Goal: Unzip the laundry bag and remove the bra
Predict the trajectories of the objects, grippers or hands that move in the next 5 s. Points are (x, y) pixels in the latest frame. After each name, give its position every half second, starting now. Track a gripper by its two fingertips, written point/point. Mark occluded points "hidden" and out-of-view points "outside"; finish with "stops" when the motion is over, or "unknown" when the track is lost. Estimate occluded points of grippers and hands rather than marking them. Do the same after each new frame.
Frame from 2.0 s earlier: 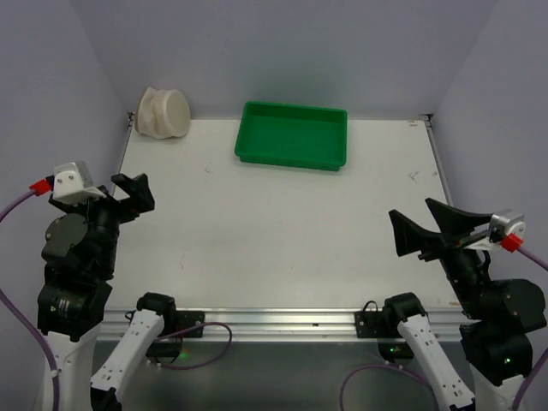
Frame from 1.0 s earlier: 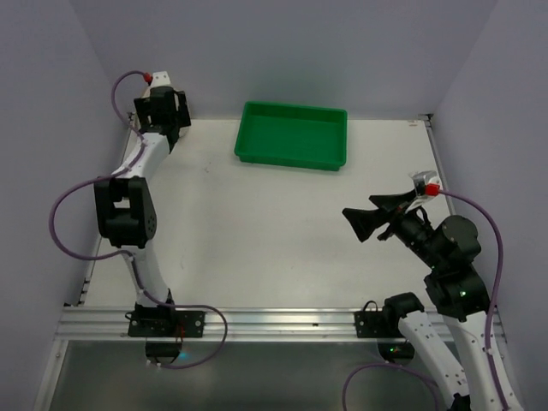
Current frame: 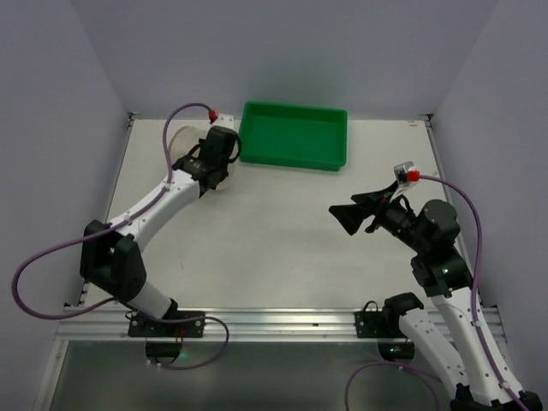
round white mesh laundry bag: (200, 158) (233, 224) (233, 224) (231, 209) (235, 219) (196, 199) (249, 218) (259, 222) (259, 222) (258, 223) (256, 229)
robot's left gripper: (210, 163)/(210, 163) (243, 208)/(274, 215) (202, 214)/(228, 212) (216, 191)/(216, 191) (217, 200)/(217, 200) (185, 187)/(185, 187) (257, 211)/(258, 212) (268, 206)/(298, 219) (211, 179)/(238, 177) (238, 205)/(248, 202) (242, 214)/(242, 214)
robot's right gripper: (331, 208)/(351, 197) (326, 211)/(347, 204) (304, 218)/(325, 209) (296, 219)/(318, 209) (302, 215)/(325, 209) (304, 219)/(326, 212) (312, 224)/(335, 218) (320, 227)/(343, 222) (308, 232)/(329, 224) (304, 232)/(324, 223) (284, 236)/(304, 224)

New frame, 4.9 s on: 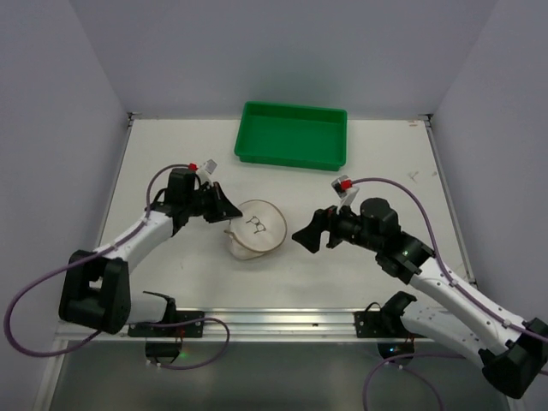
round white mesh laundry bag: (257, 229) (252, 230) (249, 233) (250, 232) (250, 232) (248, 232) (249, 230) (252, 229) (252, 229) (260, 221) (262, 218)
robot's left gripper: (242, 215)/(242, 215) (234, 220)/(234, 220) (229, 225)/(229, 225) (230, 221)/(230, 221) (231, 221)/(231, 221) (230, 222)/(230, 222) (232, 218)/(232, 218) (233, 216)/(233, 216) (232, 216)/(232, 216) (235, 213)/(235, 213) (234, 181)/(255, 172)
robot's right gripper: (294, 236)/(313, 224) (244, 244)/(261, 233) (237, 244)/(252, 236) (227, 243)/(248, 233) (246, 242)/(269, 234) (265, 238)/(278, 233) (244, 255)/(254, 250) (236, 247)/(246, 242) (246, 239)/(246, 239) (294, 229)/(294, 229) (261, 239)/(261, 239)

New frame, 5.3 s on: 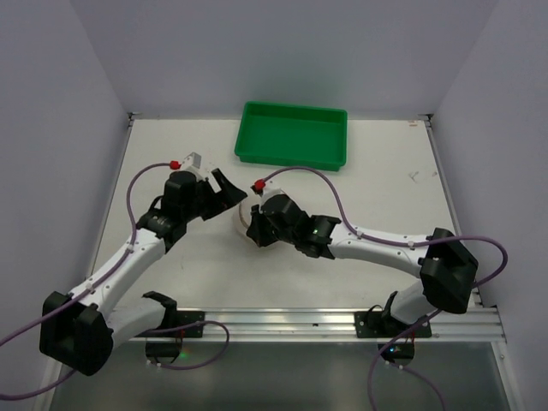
round white mesh laundry bag: (259, 219) (262, 219) (261, 216) (259, 217) (257, 220) (260, 219) (254, 217) (250, 220) (249, 224) (253, 221) (255, 219)
robot's left gripper: (226, 205)/(246, 195) (249, 211)/(249, 211) (247, 198)/(250, 197) (221, 179)/(246, 171) (234, 216)/(242, 213) (239, 213)/(239, 213) (227, 174)/(251, 170) (205, 207)/(230, 198) (225, 218)/(225, 218) (232, 221)/(232, 221) (213, 210)/(233, 204)
robot's right gripper: (248, 232)/(248, 232) (263, 237)/(263, 237) (285, 234)/(285, 234) (235, 229)/(235, 229) (235, 230)/(235, 230) (278, 241)/(278, 241) (238, 229)/(238, 229) (220, 229)/(220, 229) (245, 244)/(245, 244) (285, 228)/(286, 227) (283, 215)/(305, 206)

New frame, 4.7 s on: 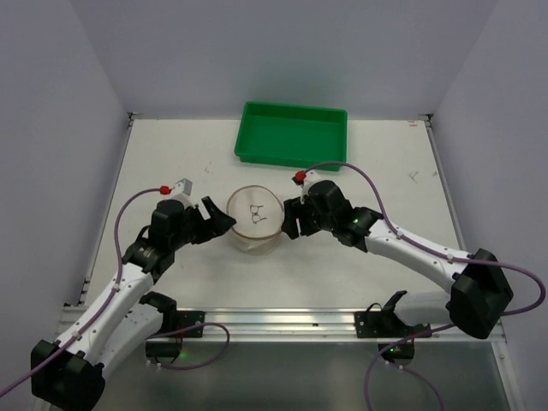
round white mesh laundry bag: (255, 219) (255, 219) (255, 219) (260, 219) (283, 228) (282, 228) (282, 228) (282, 228) (282, 233) (280, 233) (280, 224)
white bra: hidden hidden hidden (258, 222) (259, 223) (259, 223) (259, 223) (259, 224) (263, 224) (267, 212) (262, 195)
robot's left gripper: (215, 228)/(234, 221) (222, 196)/(234, 194) (230, 195)/(239, 195) (250, 197)/(252, 197) (314, 232)/(326, 241) (243, 182)/(266, 184) (228, 210)/(238, 211) (237, 222)/(237, 222) (237, 222)/(237, 222) (245, 219)/(245, 219) (252, 219)/(252, 219)
robot's right gripper: (283, 227)/(299, 220) (286, 214)/(309, 205) (290, 218)/(314, 210) (291, 218)/(315, 209) (337, 202)/(365, 200) (293, 214)/(319, 206) (244, 225)/(267, 210) (240, 224)/(264, 211) (260, 224)/(260, 224) (268, 198)/(268, 198) (261, 175)/(261, 175)

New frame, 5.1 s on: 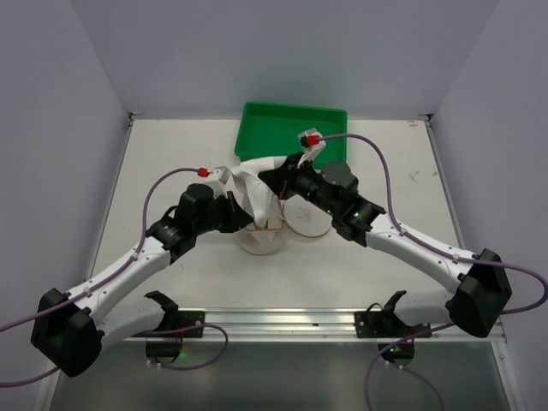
white bra: (260, 190) (289, 136) (308, 123) (308, 140) (311, 136) stops
robot's left gripper: (252, 219)/(252, 219) (243, 226)/(243, 226) (239, 229)/(239, 229) (237, 229)/(237, 229) (237, 228)/(237, 228) (237, 226)/(237, 226) (235, 230)/(235, 230) (228, 230)/(236, 229) (255, 191)/(275, 192) (256, 216)/(272, 217) (250, 213)/(276, 216)
robot's right gripper: (261, 173)/(261, 173) (297, 97)/(297, 97) (305, 115)/(305, 115) (295, 136)/(316, 132) (303, 140)/(330, 139) (271, 225)/(294, 223) (271, 223)/(286, 223) (282, 220)/(282, 220) (287, 213)/(287, 213) (288, 213)/(288, 213) (287, 217)/(287, 217)

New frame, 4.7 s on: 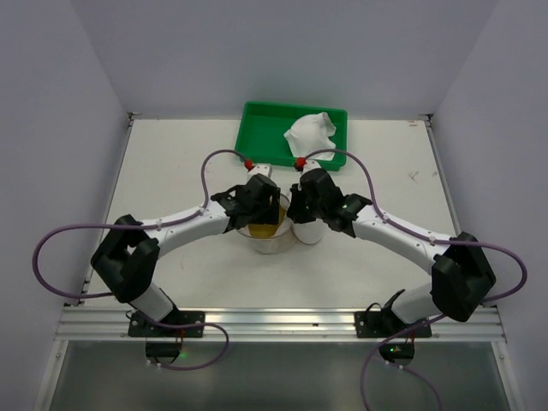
round white mesh laundry bag: (278, 223) (282, 227) (284, 228) (287, 228) (289, 229) (288, 231) stops
yellow bra: (265, 223) (268, 224) (270, 225) (273, 223) (262, 181) (257, 130) (266, 107) (268, 127) (266, 132) stops
robot's left gripper: (252, 214)/(274, 216) (254, 218)/(276, 220) (267, 223)/(267, 223) (274, 224)/(274, 224) (265, 171)/(265, 171) (255, 90)/(255, 90) (263, 78)/(263, 78) (270, 128)/(270, 128) (256, 129)/(278, 127) (226, 136)/(248, 136) (233, 224)/(246, 223)
robot's right gripper: (289, 213)/(289, 213) (287, 218)/(287, 218) (289, 220)/(289, 220) (291, 218)/(291, 218) (293, 225)/(293, 225) (289, 228)/(289, 228) (286, 229)/(286, 229) (285, 232)/(285, 232) (285, 231)/(286, 231) (278, 224)/(292, 220) (317, 211)/(335, 214)

